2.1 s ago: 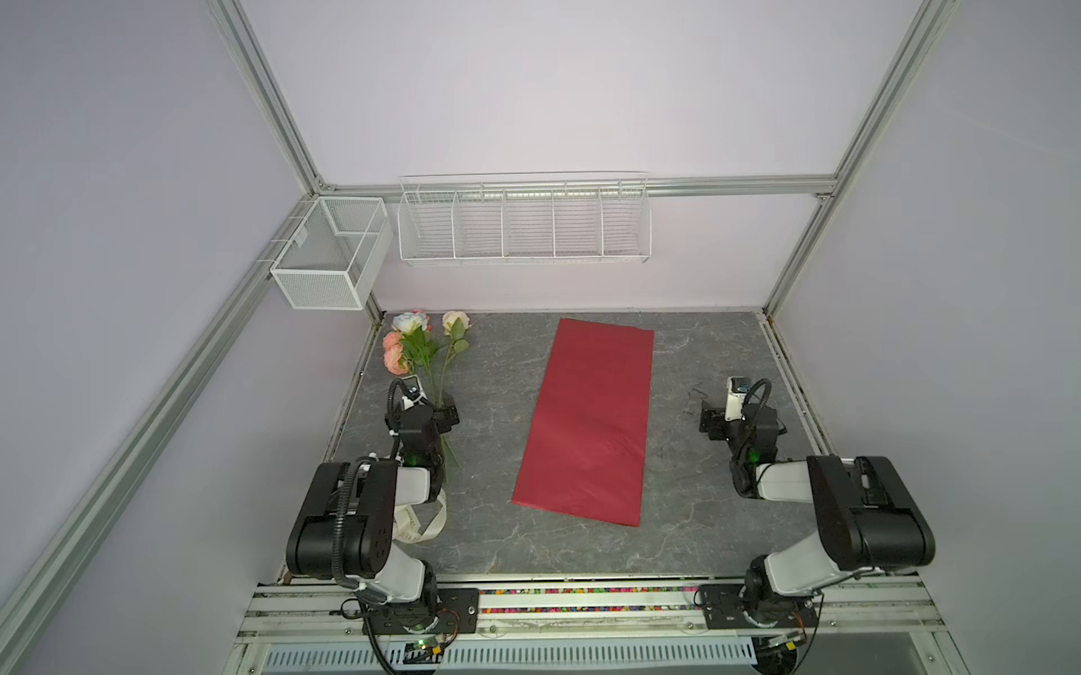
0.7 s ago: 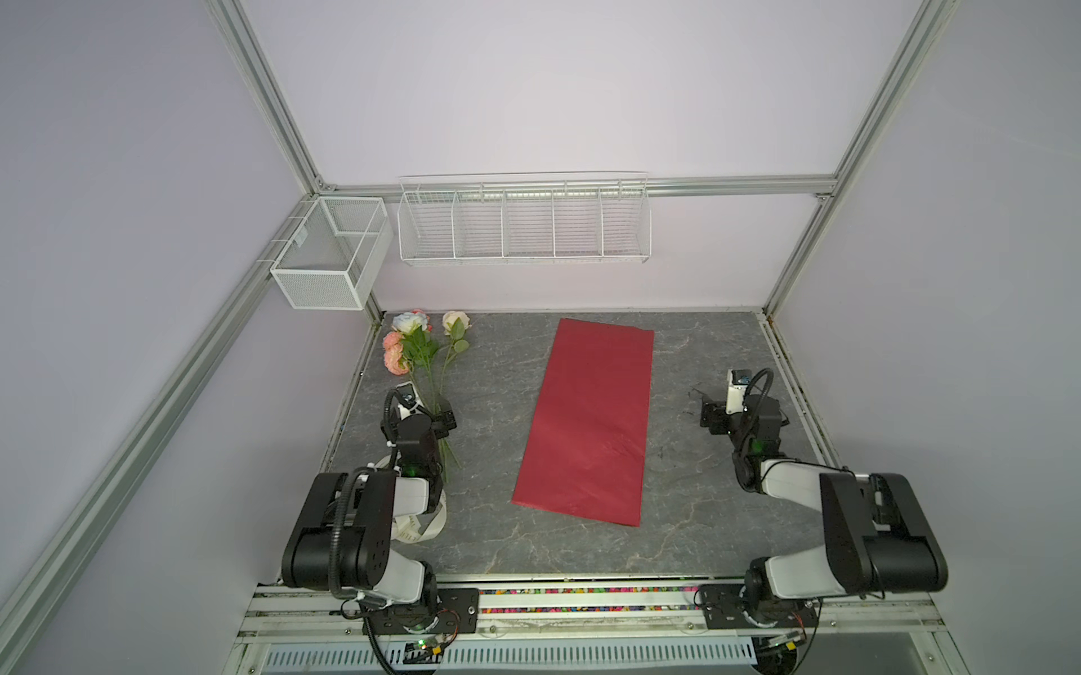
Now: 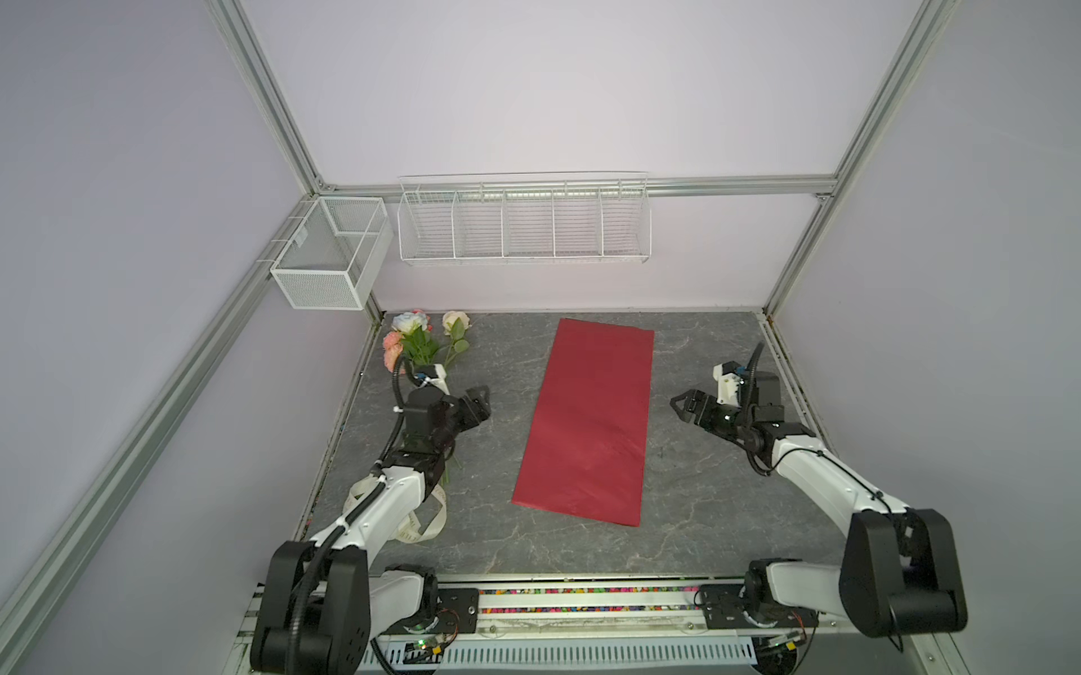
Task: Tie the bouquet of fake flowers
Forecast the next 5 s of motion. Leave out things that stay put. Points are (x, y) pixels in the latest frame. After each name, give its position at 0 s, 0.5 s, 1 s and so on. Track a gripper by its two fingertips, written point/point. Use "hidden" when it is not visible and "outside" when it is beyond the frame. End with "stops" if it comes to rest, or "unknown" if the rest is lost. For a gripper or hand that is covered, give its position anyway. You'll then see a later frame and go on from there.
red wrapping paper: (589, 418) (589, 418) (589, 418) (592, 420) (595, 423) (598, 429) (597, 441) (580, 442) (567, 440) stops
left gripper: (478, 390)/(490, 410) (525, 420)/(530, 439) (540, 402)/(546, 415) (545, 404)/(548, 414) (551, 409)/(552, 415) (559, 420)/(559, 425) (565, 440)/(565, 445) (559, 423)/(557, 430) (553, 413)/(550, 421) (549, 415)/(547, 423) (545, 416)/(543, 425)
right gripper: (679, 418)/(672, 400) (652, 420)/(647, 407) (644, 413)/(638, 405) (640, 410)/(637, 403) (636, 406)/(635, 401) (633, 405)/(632, 400) (634, 409)/(632, 402) (632, 461)/(623, 447) (625, 496)/(610, 478) (619, 497)/(602, 479) (613, 499)/(594, 481)

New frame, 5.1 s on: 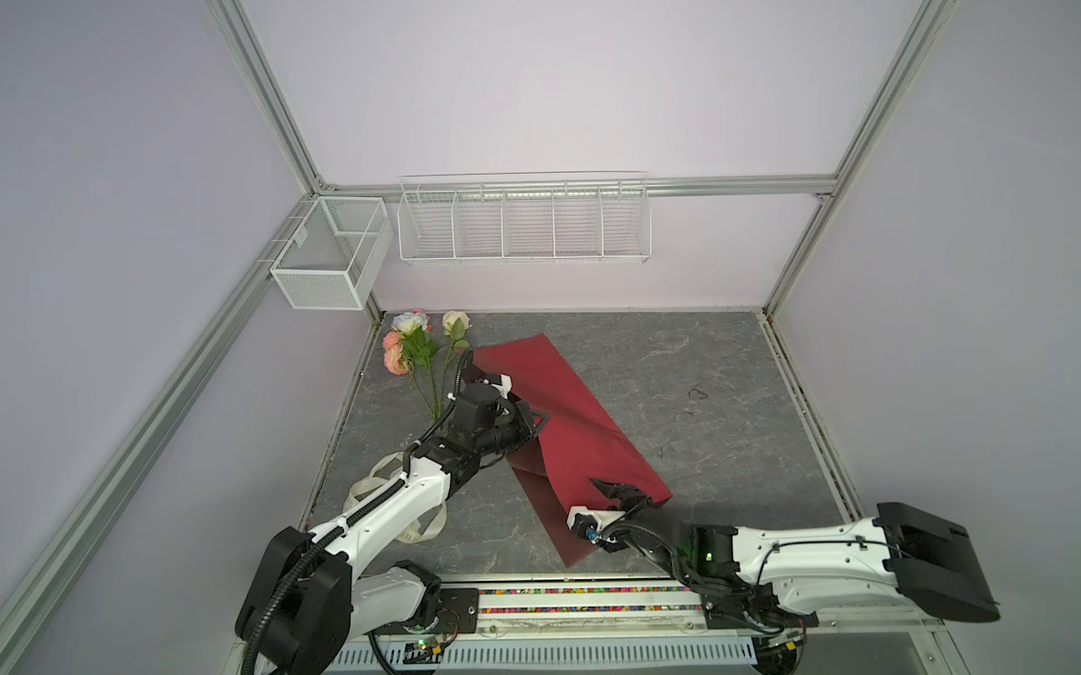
red wrapping paper: (566, 439) (573, 443) (580, 447) (589, 442) (602, 431) (602, 423) (594, 422) stops
left gripper: (544, 417)/(542, 425) (535, 419)/(536, 430) (527, 421)/(530, 435) (537, 430)/(539, 442) (543, 434)/(545, 445) (541, 433)/(542, 443) (536, 433)/(536, 443) (532, 431)/(534, 445) (506, 416)/(513, 427) (465, 395)/(478, 396) (424, 375)/(443, 364)
right gripper: (611, 499)/(593, 481) (635, 467)/(622, 452) (659, 435)/(652, 423) (684, 415)/(681, 405) (717, 411)/(717, 402) (728, 406)/(728, 399) (719, 393)/(721, 381) (697, 401)/(701, 386) (659, 418)/(662, 402) (620, 433)/(619, 416) (581, 449)/(576, 430)

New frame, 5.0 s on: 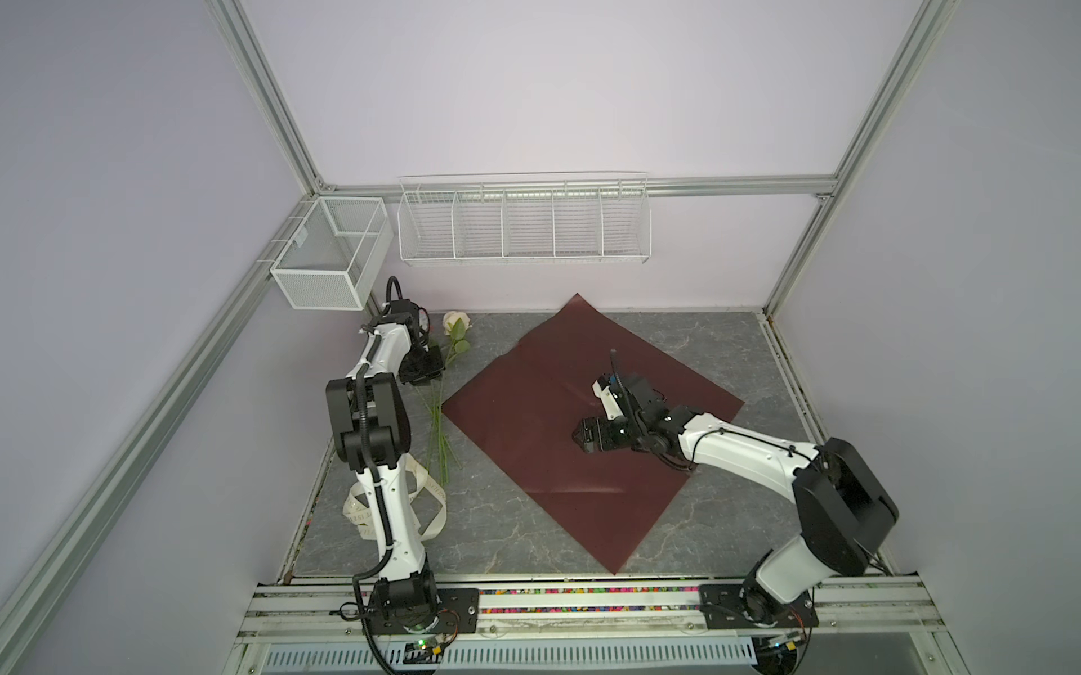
cream rose: (446, 381) (448, 382) (449, 383) (449, 383) (448, 384) (469, 384) (527, 381) (585, 378) (609, 380) stops
left gripper: (424, 375)/(443, 364) (430, 384)/(448, 376) (436, 386)/(453, 380) (440, 386)/(452, 383) (441, 386)/(449, 385) (464, 386)/(471, 384) (521, 385)/(528, 383) (578, 384)/(585, 382) (600, 386)/(609, 384) (598, 390)/(610, 387) (568, 385)/(585, 377)
right gripper: (581, 449)/(576, 430) (579, 452)/(574, 434) (581, 452)/(576, 433) (588, 452)/(583, 433) (601, 455)/(595, 436) (617, 455)/(611, 437) (640, 455)/(635, 436) (663, 454)/(659, 436) stops

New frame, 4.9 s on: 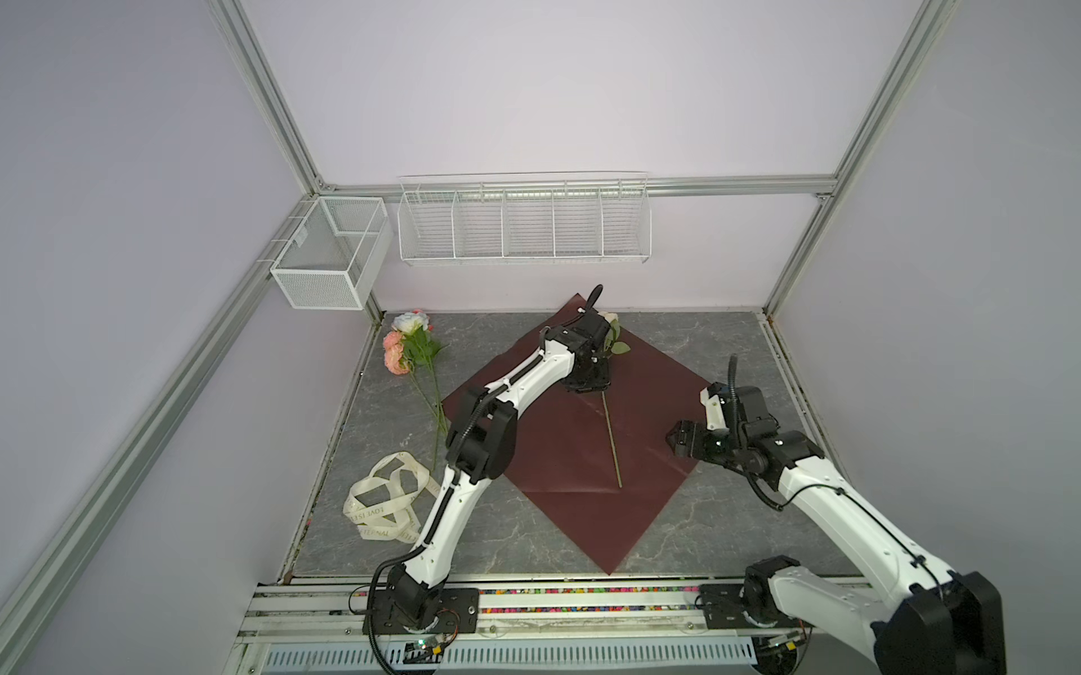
pink rose: (431, 380) (431, 380) (431, 380) (431, 380) (431, 377) (457, 370) (512, 367) (555, 376) (587, 387) stops
pale blue-white rose: (427, 390) (427, 390) (427, 390) (427, 390) (429, 390) (437, 395) (448, 404) stops
left gripper: (593, 386)/(610, 380) (468, 378)/(486, 366) (452, 381)/(470, 371) (435, 384)/(454, 375) (428, 384)/(442, 377) (456, 379)/(463, 374) (511, 377)/(518, 374) (553, 387)/(560, 384) (583, 399)/(591, 395) (583, 402)/(596, 393) (556, 376)/(569, 364)
right gripper: (674, 452)/(669, 434) (640, 451)/(633, 432) (623, 446)/(617, 429) (606, 441)/(601, 426) (606, 442)/(601, 426) (629, 449)/(622, 429) (646, 451)/(639, 432) (654, 452)/(649, 434) (655, 453)/(650, 434) (655, 454)/(649, 435) (645, 454)/(638, 435)

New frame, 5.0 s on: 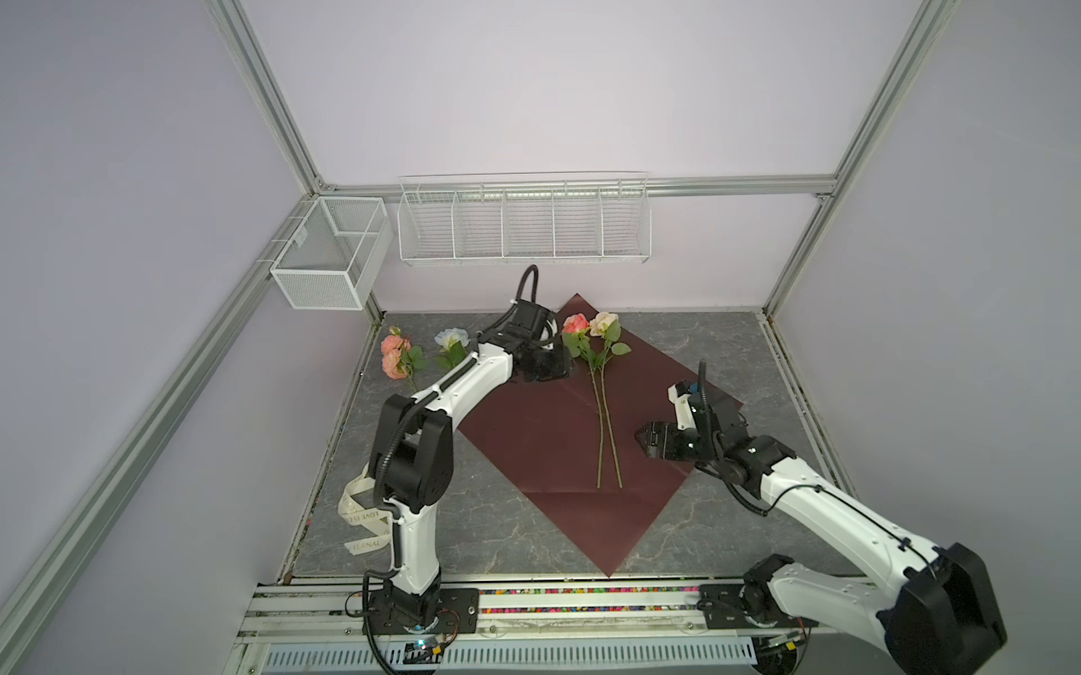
pale blue-white rose: (449, 408) (449, 408) (449, 409) (449, 409) (481, 397) (543, 387) (571, 390) stops
left gripper: (556, 376)/(569, 364) (443, 391)/(461, 380) (438, 397)/(456, 391) (445, 397)/(456, 393) (480, 381)/(487, 378) (538, 373)/(545, 370) (566, 379)/(573, 375) (566, 373)/(574, 368) (557, 370)/(573, 361) (466, 366)/(483, 356) (416, 396)/(435, 385)
right gripper: (645, 454)/(638, 435) (599, 451)/(593, 434) (585, 451)/(579, 436) (592, 454)/(586, 439) (621, 455)/(617, 438) (652, 458)/(648, 440) (655, 463)/(650, 444) (654, 464)/(649, 445) (654, 464)/(649, 445) (628, 459)/(620, 440) (592, 456)/(584, 439)

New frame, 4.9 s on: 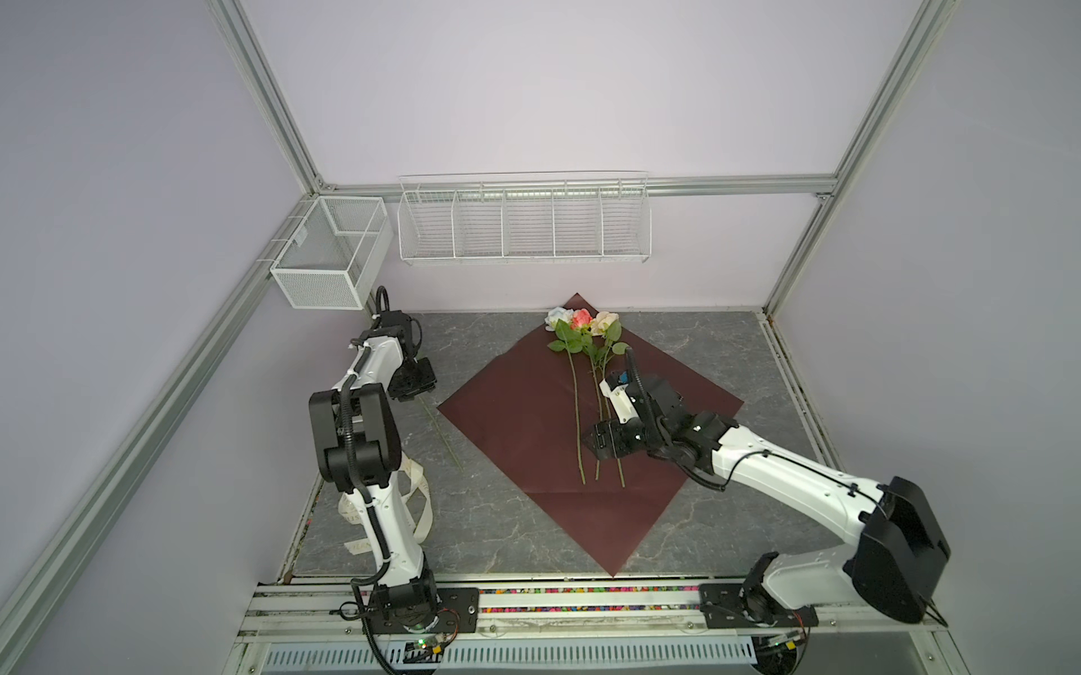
peach flower sprig: (416, 388) (416, 388) (418, 381) (451, 358) (568, 361) (593, 370) (596, 380) stops
left gripper: (416, 395)/(434, 383) (419, 401)/(438, 391) (426, 396)/(435, 391) (452, 379)/(461, 374) (561, 381)/(568, 378) (588, 387)/(596, 384) (588, 397)/(597, 392) (567, 406)/(575, 393) (549, 431)/(557, 415) (532, 459)/(539, 443) (525, 469)/(532, 454)
right gripper: (593, 456)/(584, 439) (589, 457)/(582, 440) (606, 455)/(600, 437) (648, 451)/(643, 431) (660, 461)/(657, 440) (662, 463)/(658, 443) (665, 468)/(661, 449) (671, 486)/(666, 467) (660, 503)/(653, 486) (645, 520)/(635, 505) (622, 511)/(616, 503)

